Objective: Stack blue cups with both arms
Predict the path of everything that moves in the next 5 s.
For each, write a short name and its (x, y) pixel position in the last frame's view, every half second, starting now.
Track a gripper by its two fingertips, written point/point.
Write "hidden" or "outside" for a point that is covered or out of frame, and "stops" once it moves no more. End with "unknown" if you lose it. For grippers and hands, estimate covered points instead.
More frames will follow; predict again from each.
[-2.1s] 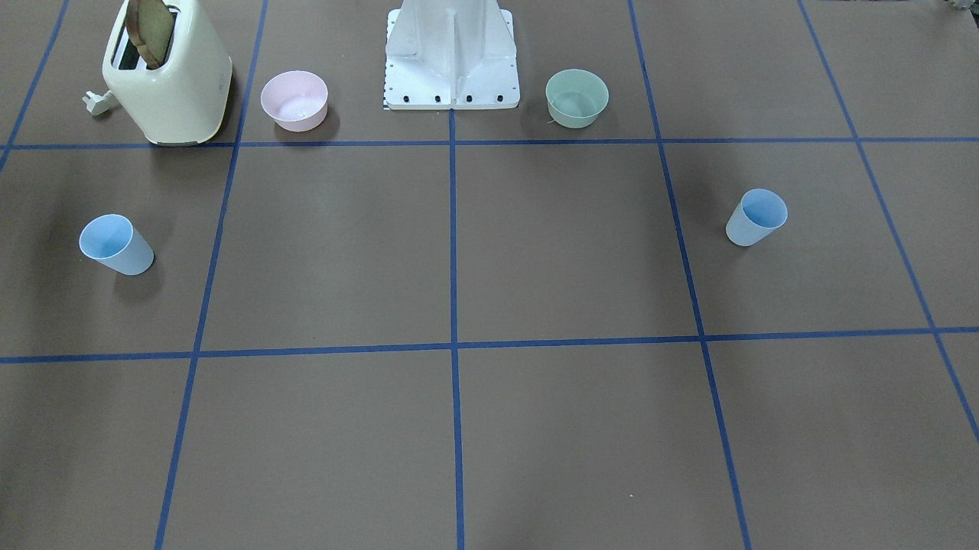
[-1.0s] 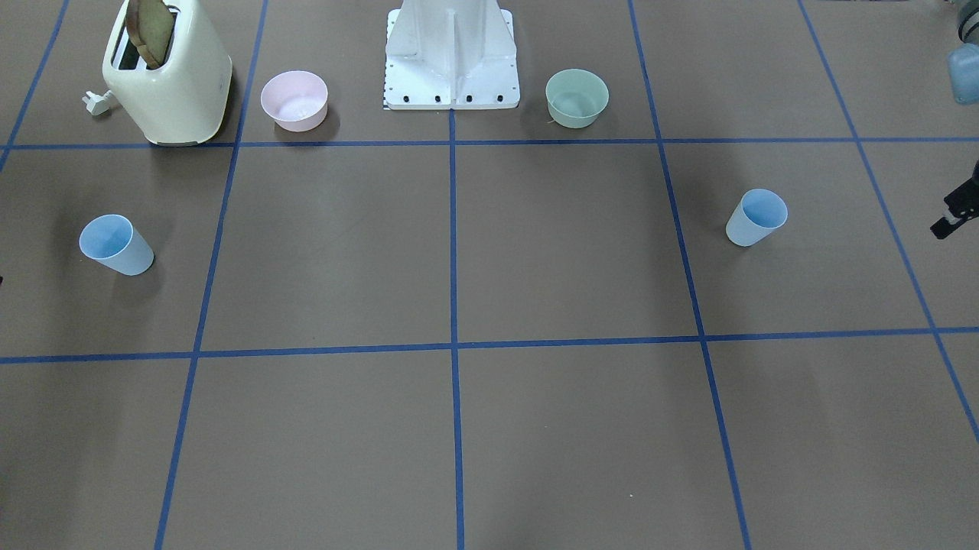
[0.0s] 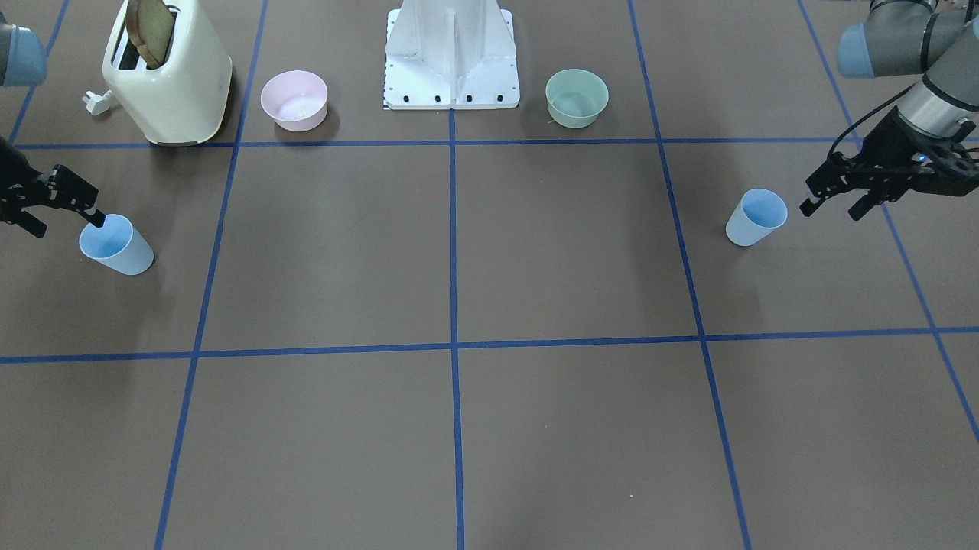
light blue cup: (756, 217) (756, 217) (756, 217) (756, 217) (756, 217) (756, 217) (754, 216) (750, 212) (726, 202) (688, 196) (648, 190)
robot's left gripper: (850, 218)/(805, 214) (823, 216)/(777, 213) (815, 216)/(769, 213) (810, 213)/(764, 210) (803, 214)/(759, 211) (798, 216)/(760, 214) (782, 218)/(765, 217) (768, 215)/(767, 215) (748, 205)/(746, 205) (702, 198)/(701, 198) (658, 191)/(657, 191)

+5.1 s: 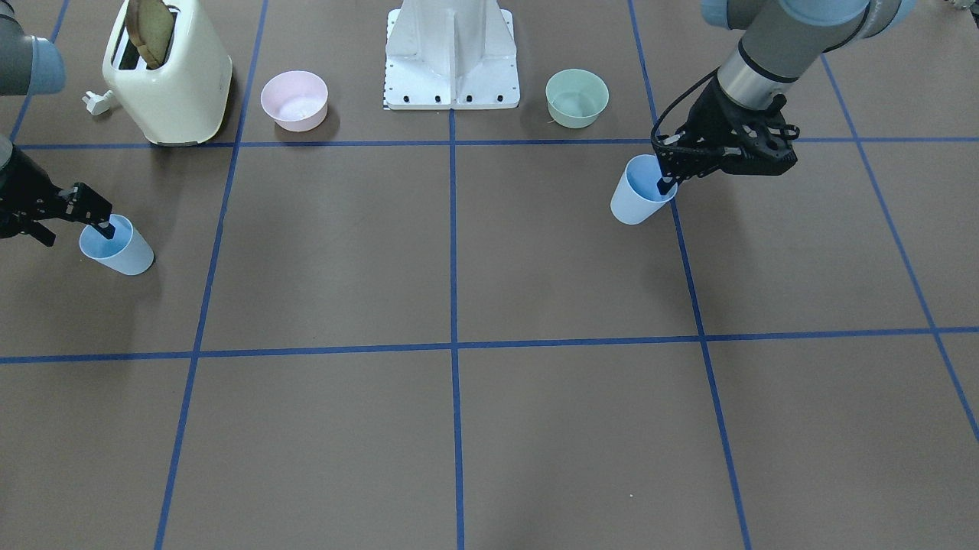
light blue cup: (118, 244) (122, 246) (127, 248) (167, 270) (203, 288) (224, 298) (229, 301) (229, 301) (234, 300) (242, 298) (262, 292)
light blue cup: (642, 189) (614, 180) (584, 171) (522, 183) (475, 201) (461, 224) stops
robot's left gripper: (650, 189)/(649, 189) (622, 178)/(620, 178) (587, 170)/(586, 170) (530, 176)/(528, 176) (497, 200)/(495, 200) (482, 227)/(480, 227) (480, 232)/(478, 233) (480, 233)/(478, 233) (481, 231)/(472, 232) (500, 220)/(458, 223) (568, 207)/(511, 206)
robot's right gripper: (112, 235)/(57, 241) (109, 242)/(79, 245) (111, 253)/(110, 253) (142, 272)/(141, 272) (182, 294)/(180, 294) (201, 305)/(199, 305) (203, 307)/(201, 307) (204, 307)/(201, 307) (203, 307)/(200, 307) (206, 305)/(204, 305) (264, 290)/(262, 290)

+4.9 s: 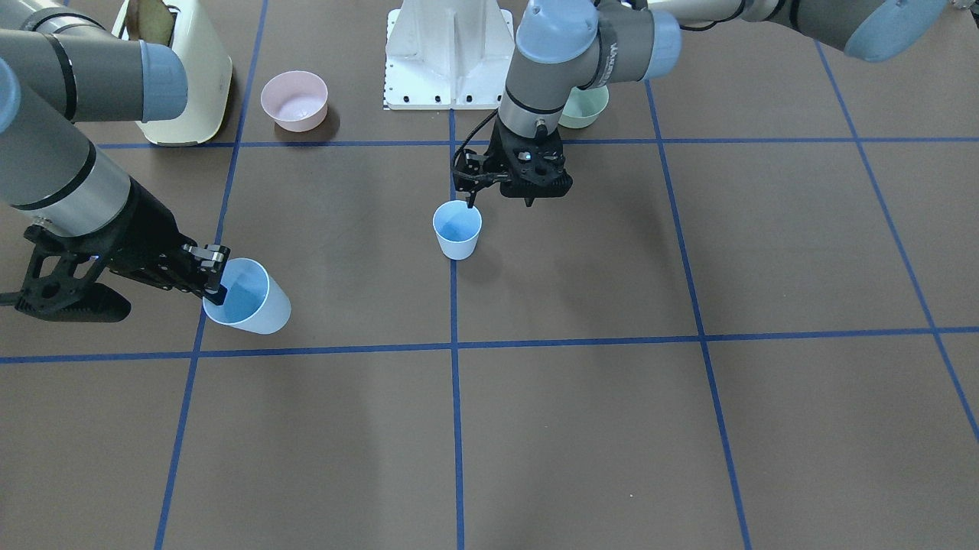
light blue cup: (248, 296) (351, 268) (421, 245) (468, 226) (468, 225) (462, 215) (458, 207) (459, 204) (458, 210) (458, 219) (457, 225)
robot's left gripper: (554, 204)/(498, 204) (682, 230)/(622, 225) (817, 250)/(752, 241) (886, 283)/(823, 271) (923, 275)/(864, 261) (938, 249)/(880, 235) stops
robot's right gripper: (249, 294)/(247, 293) (351, 266)/(349, 266) (425, 238)/(423, 238) (450, 227)/(448, 227) (448, 226)/(446, 226) (436, 218)/(434, 218) (438, 206)/(437, 206) (438, 205)/(436, 204) (435, 205)/(433, 205) (432, 203)/(430, 203) (442, 205)/(419, 204)

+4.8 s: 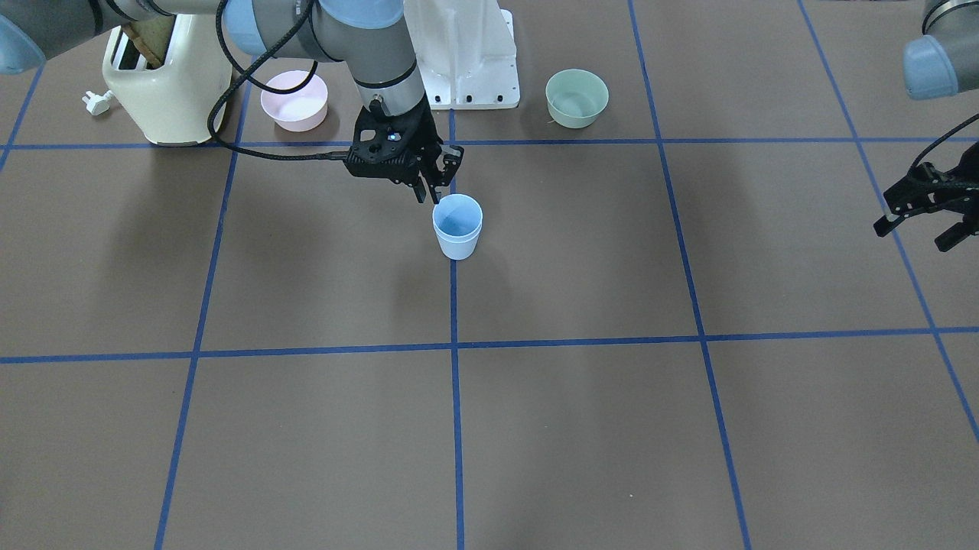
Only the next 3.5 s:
robot's left gripper: (936, 247)/(879, 233) (937, 247)/(880, 233) (954, 248)/(896, 234) outside/(939, 238) outside/(977, 239) outside outside outside
robot's right gripper: (434, 204)/(428, 204) (451, 207)/(403, 205) (358, 262)/(293, 262) (140, 339)/(63, 346) outside outside outside outside

